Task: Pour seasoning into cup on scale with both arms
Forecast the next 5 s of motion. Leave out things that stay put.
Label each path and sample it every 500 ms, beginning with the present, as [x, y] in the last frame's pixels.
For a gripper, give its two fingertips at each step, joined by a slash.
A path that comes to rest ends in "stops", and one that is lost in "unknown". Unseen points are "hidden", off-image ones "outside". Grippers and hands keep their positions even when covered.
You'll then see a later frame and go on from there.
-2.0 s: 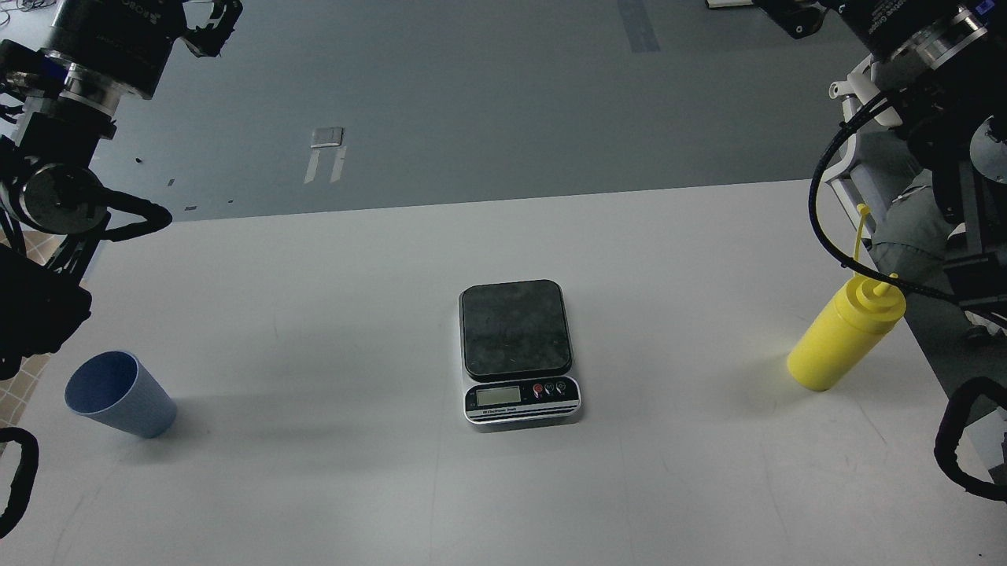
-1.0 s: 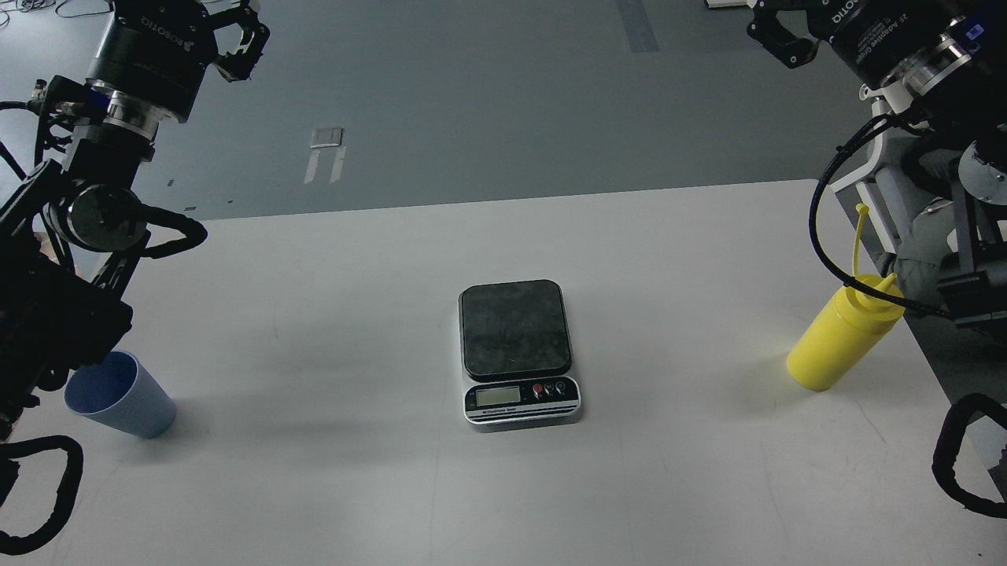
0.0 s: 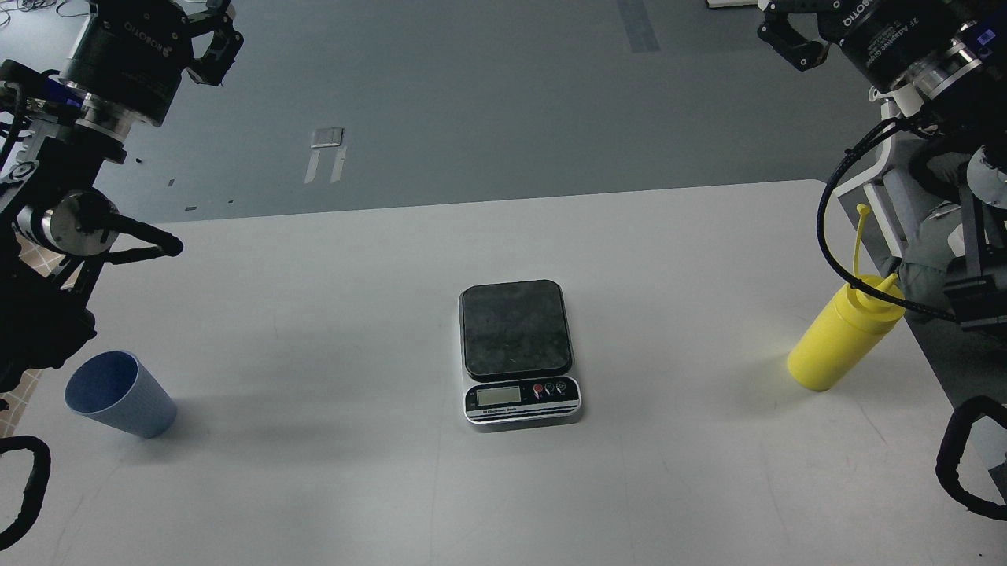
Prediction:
robot's left gripper: outside outside outside outside [184, 21]/[157, 53] [21, 141]/outside [71, 289]/[7, 289] [96, 368]/[34, 368] [125, 356]/[70, 356] [124, 348]/[71, 348] [113, 364]/[68, 362]
robot's right gripper: outside outside outside outside outside outside outside/[791, 4] outside/[791, 7] outside/[796, 23] outside/[808, 38] outside/[809, 43]

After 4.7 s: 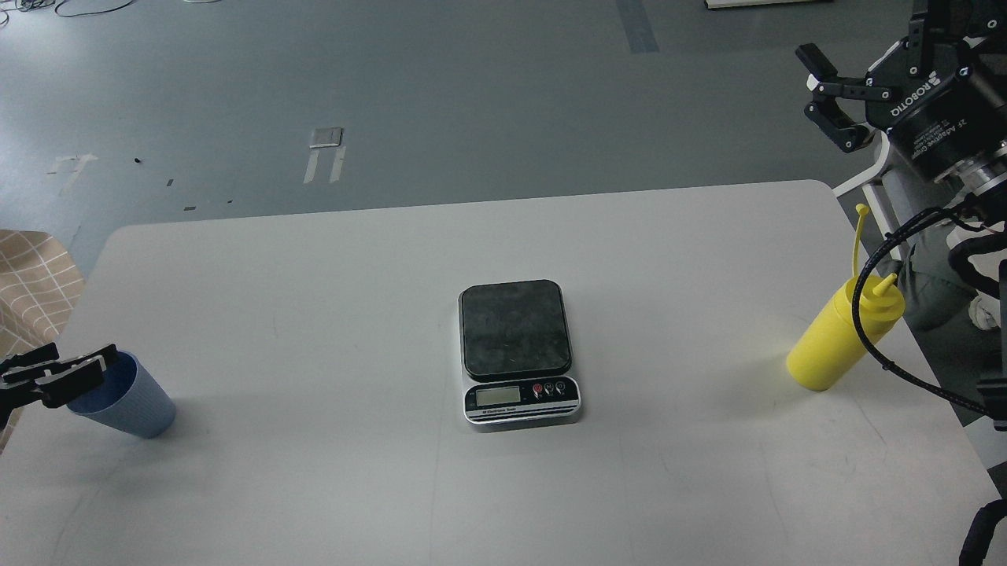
blue ribbed cup: [121, 395] [121, 395] [121, 395] [127, 392] [150, 334] [301, 279] [437, 268] [483, 281] [508, 288] [509, 300] [511, 303]
robot's left gripper: [112, 351]/[57, 350] [110, 364]/[77, 361] [104, 373]/[82, 371] [93, 371]/[93, 371] [95, 343]/[95, 343] [321, 252]/[321, 252] [419, 234]/[419, 234] [479, 233]/[479, 233] [498, 255]/[498, 255] [501, 265]/[501, 264] [509, 278]/[480, 247]
robot's right gripper: outside/[809, 42] outside/[809, 45] outside/[809, 54] outside/[813, 60] outside/[811, 70] outside/[812, 75] outside/[830, 81] [913, 1]/[829, 84] [927, 3]/[841, 86] stops

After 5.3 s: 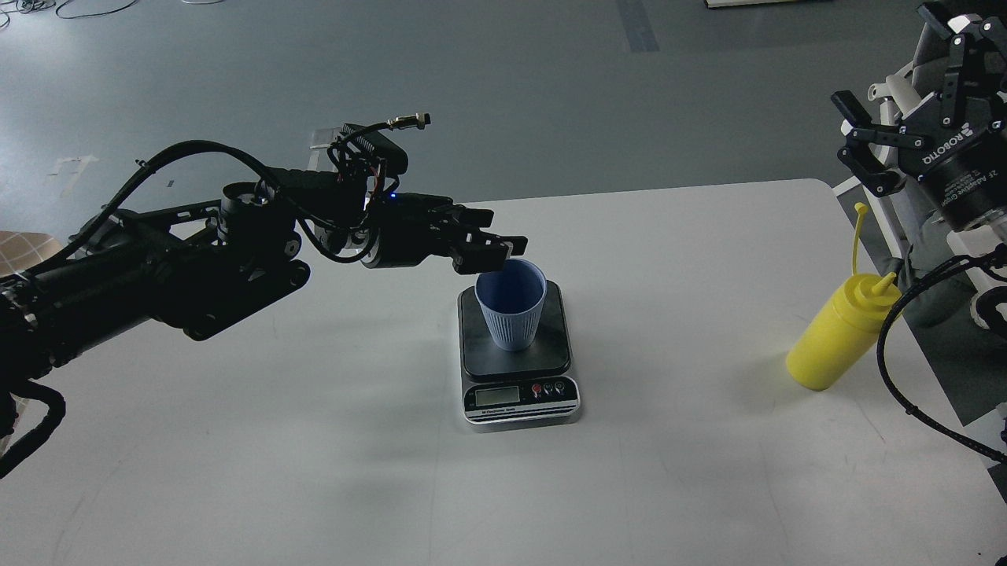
robot's left gripper: [522, 251]/[483, 219] outside outside/[322, 31] outside/[327, 59] [296, 9]/[319, 76] [287, 17]/[310, 83] [288, 27]/[311, 92] [294, 31]/[317, 96] [294, 25]/[318, 92] [283, 22]/[308, 89] [283, 31]/[304, 96]
robot's right gripper: [930, 7]/[845, 89] outside/[871, 75] outside outside/[963, 135] [938, 213]/[831, 242] [955, 274]/[852, 293] [940, 309]/[845, 324] [925, 338]/[836, 352] [906, 311]/[820, 328] [905, 324]/[822, 339] [903, 296]/[821, 311]

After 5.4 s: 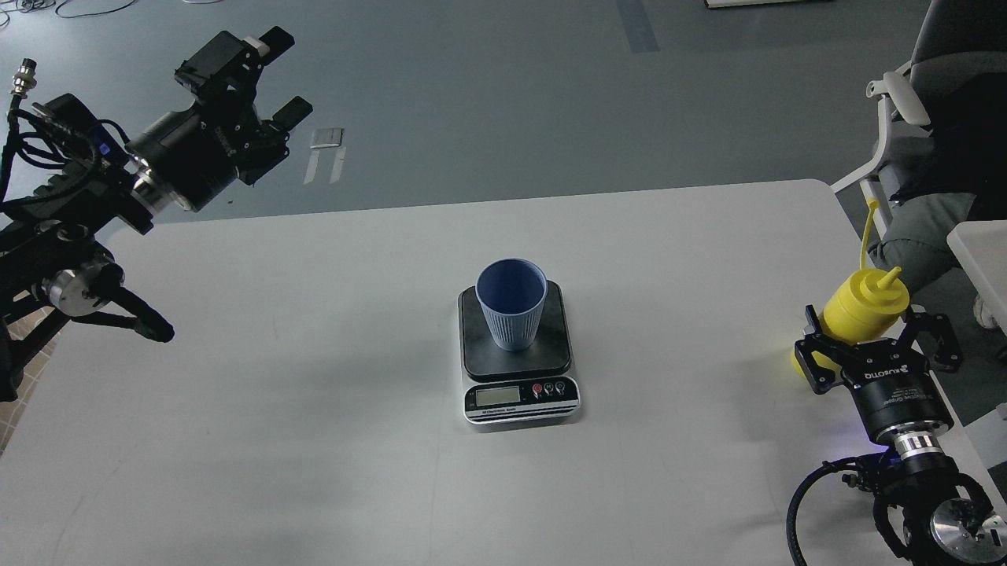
yellow squeeze bottle: [853, 321] [876, 314] [877, 194] [795, 88] [681, 102] [588, 113] [596, 142] [681, 67] [767, 41] [835, 130] [837, 213]
robot's left gripper: [283, 36]/[303, 100] [281, 50]/[300, 112] [258, 34]/[281, 98] [239, 19]/[265, 85] [223, 29]/[250, 94] [212, 24]/[241, 90] [210, 22]/[240, 89] [214, 27]/[243, 93] [205, 36]/[233, 101] [169, 23]/[197, 91] [177, 29]/[198, 94]
robot's right gripper: [892, 292]/[818, 304] [877, 282]/[873, 283] [863, 191]/[863, 191] [731, 81]/[731, 81] [596, 84]/[596, 84] [543, 124]/[543, 124] [551, 154]/[551, 154] [641, 54]/[641, 54] outside [838, 96]/[838, 96] [832, 175]/[832, 175]

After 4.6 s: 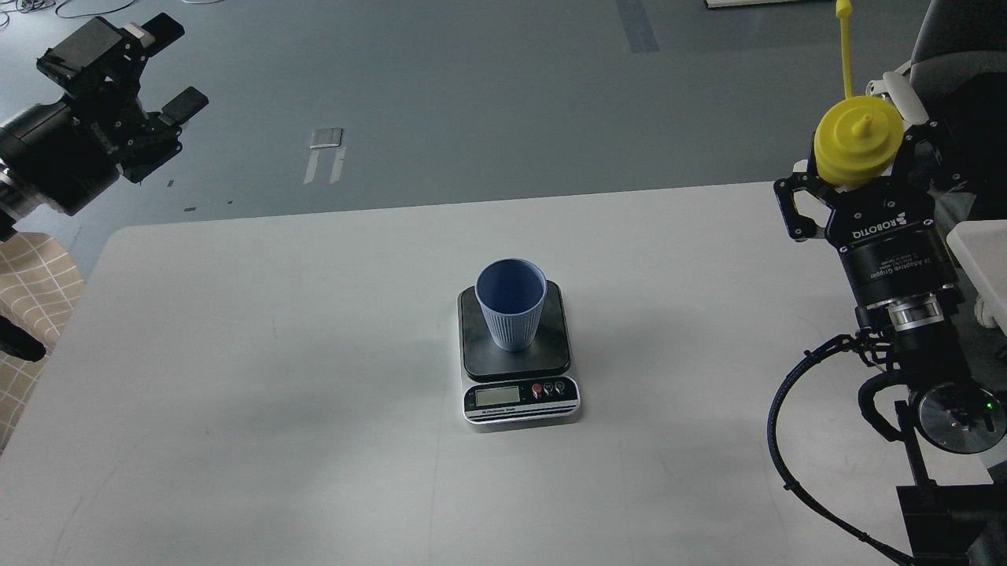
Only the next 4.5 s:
yellow squeeze bottle: [848, 160] [834, 228] [831, 231] [872, 237] [871, 282] [866, 292] stops
robot's left gripper: [170, 23]/[197, 91] [182, 30]/[199, 93] [191, 34]/[206, 94] [189, 32]/[204, 93] [193, 33]/[207, 94] [188, 31]/[203, 91] [195, 29]/[210, 90] [209, 28]/[225, 90] outside/[206, 60] outside
robot's right gripper: [839, 113]/[839, 113] [830, 190]/[830, 190] [837, 194]/[836, 194] [877, 202]/[873, 203] [885, 246]/[862, 248] [918, 250]/[836, 254] [939, 276]/[850, 283] outside/[943, 232] outside outside

